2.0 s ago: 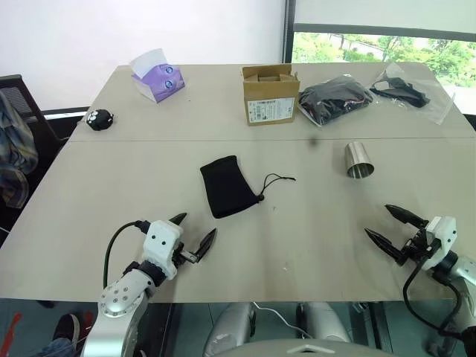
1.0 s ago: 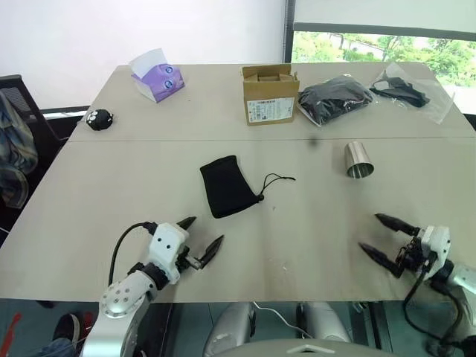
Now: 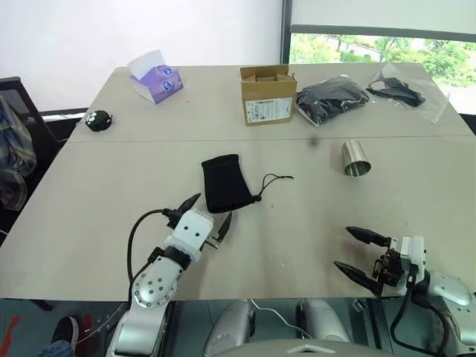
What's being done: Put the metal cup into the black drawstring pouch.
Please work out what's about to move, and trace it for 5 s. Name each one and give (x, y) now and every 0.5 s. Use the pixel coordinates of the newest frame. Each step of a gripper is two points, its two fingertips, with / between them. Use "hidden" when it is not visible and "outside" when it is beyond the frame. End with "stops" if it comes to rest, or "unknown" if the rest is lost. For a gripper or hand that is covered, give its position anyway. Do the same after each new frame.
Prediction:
black drawstring pouch: (227, 184) (227, 184) (232, 180) (237, 166) (236, 152) (238, 157) (248, 163) (252, 177) (249, 164) (254, 161) (260, 158)
metal cup: (356, 158) (356, 158) (356, 158) (356, 158) (353, 154) (336, 155) (282, 177) (277, 183) (272, 181) hidden hidden
left gripper: (201, 193)/(232, 211) (190, 188)/(221, 207) (207, 186)/(221, 198) (219, 168)/(224, 171) (221, 146)/(226, 149) (225, 154)/(230, 157) (245, 171)/(250, 174) (265, 185)/(269, 187) (272, 170)/(276, 172) (275, 172)/(279, 173) (278, 173)/(283, 174)
right gripper: (333, 261)/(345, 228) (333, 263)/(346, 230) (335, 243)/(352, 217) (343, 195)/(373, 183) (356, 161)/(383, 159) (346, 163)/(350, 161) (297, 183)/(301, 178) (290, 184)/(293, 180) (289, 179)/(291, 176) (286, 169)/(289, 165) (284, 159)/(288, 154)

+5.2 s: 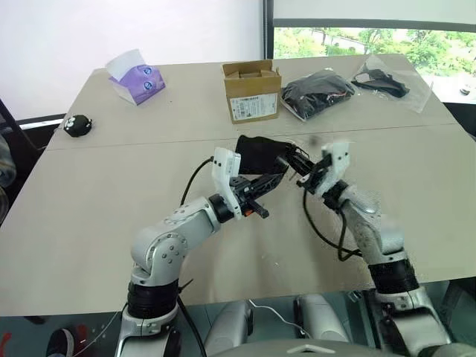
black drawstring pouch: (262, 156) (258, 163) (251, 164) (244, 160) (238, 163) (238, 163) (256, 153) (274, 143) (260, 149) (256, 152) (259, 159)
left gripper: (280, 173)/(284, 174) (271, 166)/(276, 167) (257, 151)/(262, 152) (245, 149)/(249, 149) (241, 154)/(246, 155) (240, 153)/(245, 154) (243, 128)/(257, 131) (246, 103)/(268, 108) (250, 102)/(264, 105) (254, 113)/(262, 114) (252, 122)/(264, 127)
right gripper: (283, 155)/(287, 150) (268, 159)/(274, 148) (266, 178)/(279, 150) (282, 192)/(299, 169) (264, 181)/(280, 166) (282, 168)/(284, 165) (273, 110)/(277, 106) (265, 52)/(269, 47) (255, 39)/(260, 33) outside outside

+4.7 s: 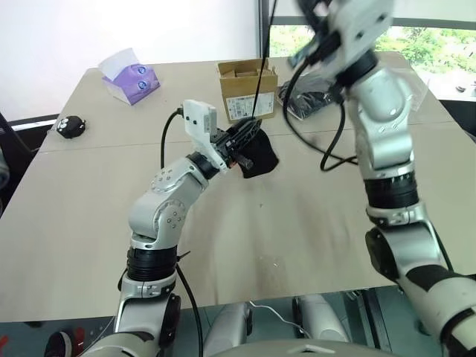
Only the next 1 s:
black drawstring pouch: (257, 152) (261, 163) (275, 199)
left gripper: (255, 118)/(262, 119) (250, 126)/(266, 132) (216, 98)/(231, 101)

